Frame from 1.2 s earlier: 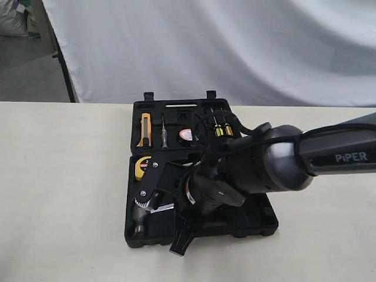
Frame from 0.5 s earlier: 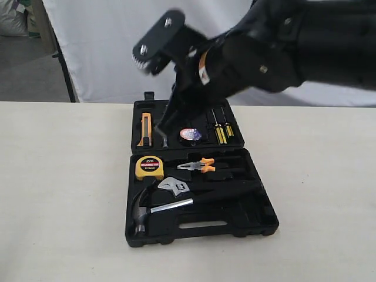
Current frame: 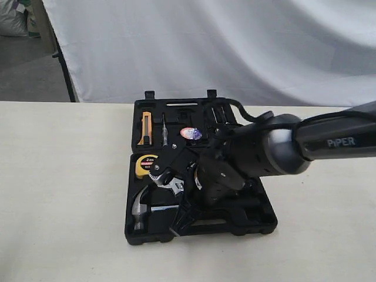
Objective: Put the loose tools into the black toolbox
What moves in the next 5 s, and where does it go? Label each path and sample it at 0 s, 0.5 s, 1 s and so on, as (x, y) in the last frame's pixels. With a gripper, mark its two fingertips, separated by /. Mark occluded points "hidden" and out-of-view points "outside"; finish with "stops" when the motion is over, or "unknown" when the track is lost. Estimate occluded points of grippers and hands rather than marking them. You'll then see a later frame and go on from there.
robot's right gripper: (198, 209)/(198, 209) (207, 181)/(207, 181) (175, 131)/(175, 131) (152, 200)/(153, 199) (152, 197)/(152, 197) (167, 138)/(167, 138) (215, 106)/(216, 105) (294, 169)/(294, 168) (343, 263)/(344, 262) (344, 268)/(344, 267) (343, 269)/(343, 268)

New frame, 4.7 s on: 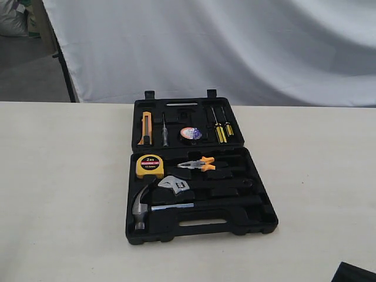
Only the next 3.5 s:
robot's right gripper: (343, 269)/(343, 268) (353, 253)/(353, 252) outside outside stops

